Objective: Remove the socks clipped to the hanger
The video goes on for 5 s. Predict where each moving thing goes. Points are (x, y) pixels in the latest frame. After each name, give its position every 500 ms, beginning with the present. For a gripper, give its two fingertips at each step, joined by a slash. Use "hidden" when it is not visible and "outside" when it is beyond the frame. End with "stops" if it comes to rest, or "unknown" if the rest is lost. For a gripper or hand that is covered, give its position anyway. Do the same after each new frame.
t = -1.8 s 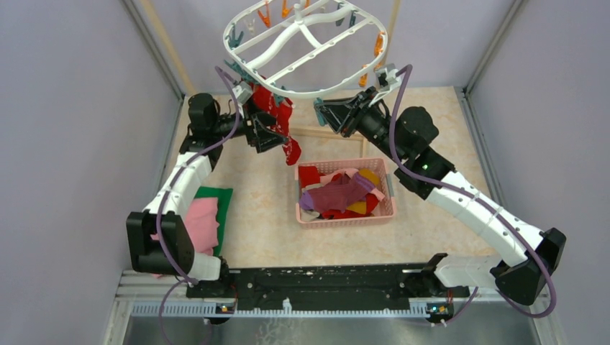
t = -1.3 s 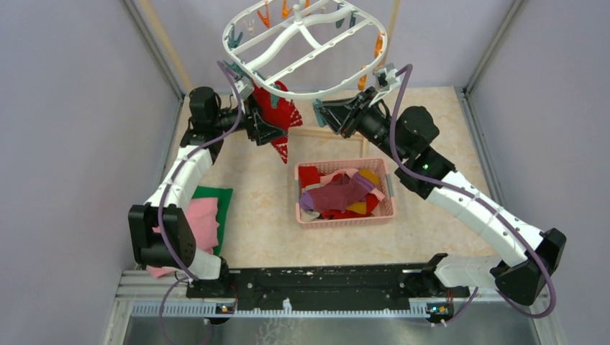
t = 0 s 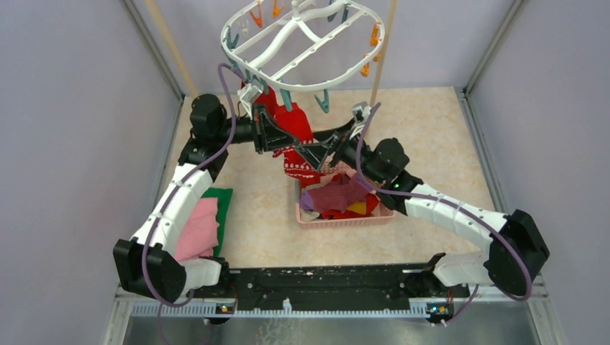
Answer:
red sock with white pattern: (297, 141) (299, 142) (298, 140) (294, 136) (306, 156) (310, 174) (326, 174) (334, 173) (343, 171) (344, 178) (344, 183)
robot's left gripper: (299, 139)/(299, 139) (301, 139)/(301, 139) (302, 140)/(302, 140) (301, 140)/(301, 140) (309, 166)/(309, 166) (319, 183)/(319, 183) (333, 182)/(333, 182) (333, 180)/(332, 188) (328, 165)/(331, 188) (310, 162)/(317, 185) (263, 141)/(275, 161)
robot's right gripper: (295, 145)/(311, 133) (277, 110)/(293, 101) (281, 93)/(289, 88) (282, 85)/(283, 85) (282, 91)/(283, 90) (306, 129)/(316, 120) (330, 185)/(339, 170) (328, 187)/(328, 186) (354, 173)/(354, 173) (370, 194)/(370, 193) (364, 175)/(379, 172)

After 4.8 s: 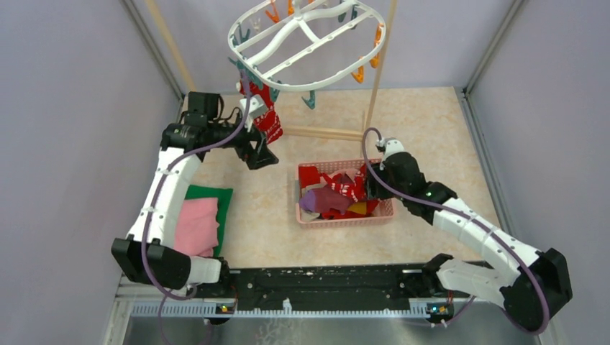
long red Santa sock: (264, 112) (264, 112) (264, 112) (263, 112) (271, 114) (280, 117) (280, 118) (282, 120) (294, 121) (311, 127) (318, 133)
short red sock with pompom: (251, 97) (251, 97) (251, 97) (251, 97) hidden hidden (255, 101) (254, 101) (253, 107) (264, 119) (289, 124)
robot's left gripper: (267, 140)/(279, 160) (251, 139)/(264, 157) (239, 138)/(255, 150) (241, 122)/(257, 129) (255, 111)/(263, 115) (284, 119)/(284, 119) (285, 118)/(285, 118) (286, 119)/(288, 120) (257, 115)/(274, 121) (231, 113)/(253, 121) (241, 115)/(259, 125)
robot's right gripper: (364, 186)/(378, 183) (352, 175)/(358, 173) (352, 189)/(353, 189) (356, 151)/(370, 147) (351, 148)/(373, 140) (310, 159)/(331, 142) (281, 140)/(304, 119) (277, 129)/(287, 120) (292, 128)/(292, 128) (317, 128)/(318, 128) (338, 130)/(339, 130)

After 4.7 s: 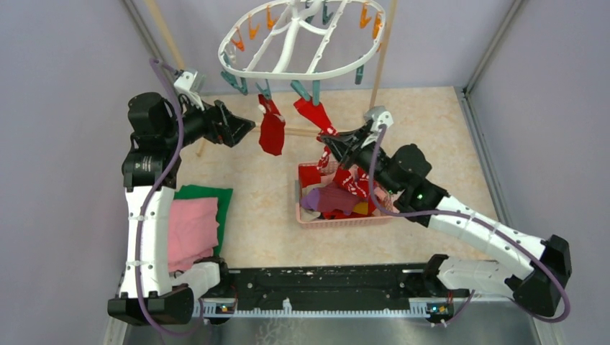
long red Santa sock: (319, 130) (316, 135) (299, 147) (298, 148) (297, 149) (292, 149) (287, 148) (288, 147) (290, 146) stops
short red sock with pompom: (272, 126) (300, 123) (256, 107) (265, 113) (274, 120) (278, 129) (267, 124) (269, 118) (271, 112) (272, 112) (271, 118)
robot's left gripper: (231, 113)/(253, 122) (248, 120)/(263, 129) (265, 131)/(274, 141) (282, 121)/(290, 130) (278, 89)/(293, 97) (278, 85)/(298, 90) (276, 89)/(296, 92) (275, 109)/(295, 117) (289, 134)/(295, 137) (293, 132)/(293, 132) (294, 131)/(294, 131)
robot's right gripper: (323, 133)/(323, 133) (315, 143)/(315, 143) (295, 153)/(295, 153) (294, 155)/(294, 155) (290, 156)/(291, 156) (288, 156)/(289, 156) (281, 156)/(281, 156) (285, 154)/(285, 154) (285, 155)/(285, 154) (294, 149)/(304, 140) (276, 91)/(291, 87)

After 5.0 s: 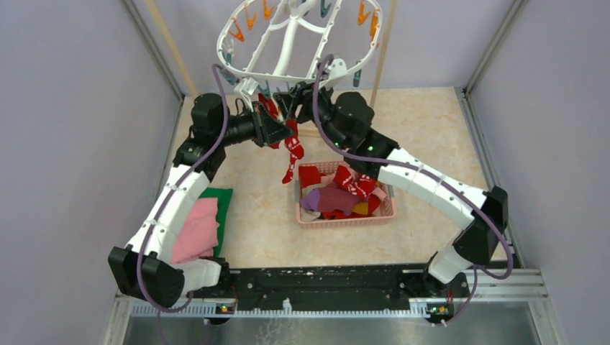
white round clip hanger: (299, 37) (300, 36) (297, 36) (293, 35) (286, 35) (294, 36) (301, 38) (300, 35) (300, 36) stops
long red Santa sock: (291, 143) (292, 143) (292, 143) (293, 150) (294, 166) (313, 175) (335, 181) (339, 184) (334, 187) stops
short red sock with pompom: (271, 118) (273, 114) (273, 114) (276, 116) (283, 118) (283, 118) (293, 117) (276, 121) (269, 117) (276, 112) (268, 112)
robot's left gripper: (294, 131)/(294, 131) (295, 130)/(295, 130) (294, 129)/(294, 129) (293, 131)/(293, 131) (299, 159)/(299, 159) (329, 172)/(329, 172) (352, 175)/(353, 176) (336, 188)/(341, 209) (305, 189)/(307, 213) (295, 196)/(294, 219) (295, 191)/(294, 216)
robot's right gripper: (274, 93)/(289, 89) (273, 94)/(284, 89) (275, 85)/(283, 82) (276, 85)/(280, 83) (281, 85)/(285, 84) (294, 85)/(303, 82) (308, 94)/(320, 89) (319, 119)/(332, 111) (316, 143)/(322, 138) (314, 158)/(328, 149) (318, 154)/(335, 146)

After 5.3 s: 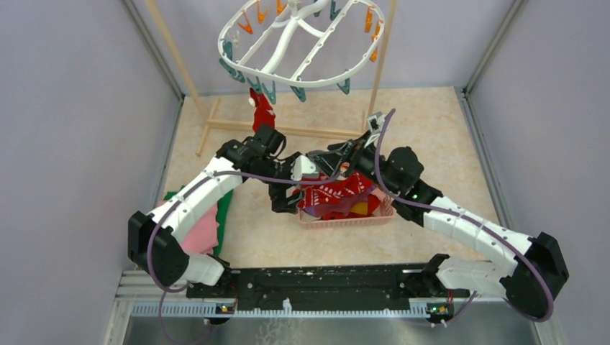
short red sock with pompom: (263, 112) (267, 112) (265, 113) (267, 115) (267, 117) (264, 116) (267, 118) (267, 117) (270, 119) (276, 127) (278, 133)
robot's left gripper: (295, 185)/(297, 211) (288, 183)/(294, 209) (285, 181)/(290, 208) (278, 180)/(282, 208) (256, 134)/(271, 157) (228, 128)/(241, 141) (240, 121)/(253, 130) (264, 116)/(272, 126) (272, 114)/(274, 115) (281, 128)/(281, 128) (280, 136)/(280, 136)
robot's right gripper: (310, 155)/(327, 147) (293, 154)/(310, 144) (305, 158)/(318, 149) (316, 136)/(332, 132) (337, 166)/(338, 166) (345, 184)/(345, 184) (350, 180)/(362, 178) (351, 154)/(371, 144) (335, 162)/(352, 147) (297, 146)/(312, 129) (284, 141)/(285, 139)

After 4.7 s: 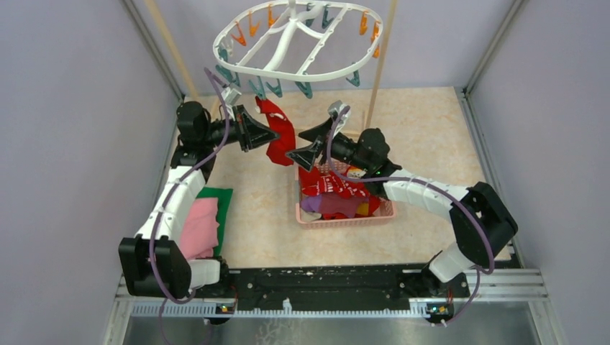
short red sock with pompom: (277, 132) (279, 134) (280, 139) (278, 141) (274, 140) (272, 142) (271, 142) (269, 144) (268, 155) (267, 165) (321, 170)
robot's left gripper: (280, 134)/(280, 134) (275, 131)/(282, 138) (249, 84)/(268, 93) (255, 83)/(272, 85) (258, 84)/(273, 86) (261, 83)/(272, 84) (262, 87)/(272, 87) (265, 88)/(278, 89) (268, 86)/(275, 87) (272, 85)/(272, 85) (259, 101)/(279, 107)
robot's right gripper: (286, 152)/(298, 134) (283, 141)/(283, 141) (281, 150)/(281, 150) (280, 150)/(281, 150) (276, 149)/(276, 149) (272, 151)/(272, 151) (270, 153)/(270, 153) (265, 151)/(265, 151) (263, 154)/(263, 154) (263, 156)/(263, 156) (322, 167)/(322, 167)

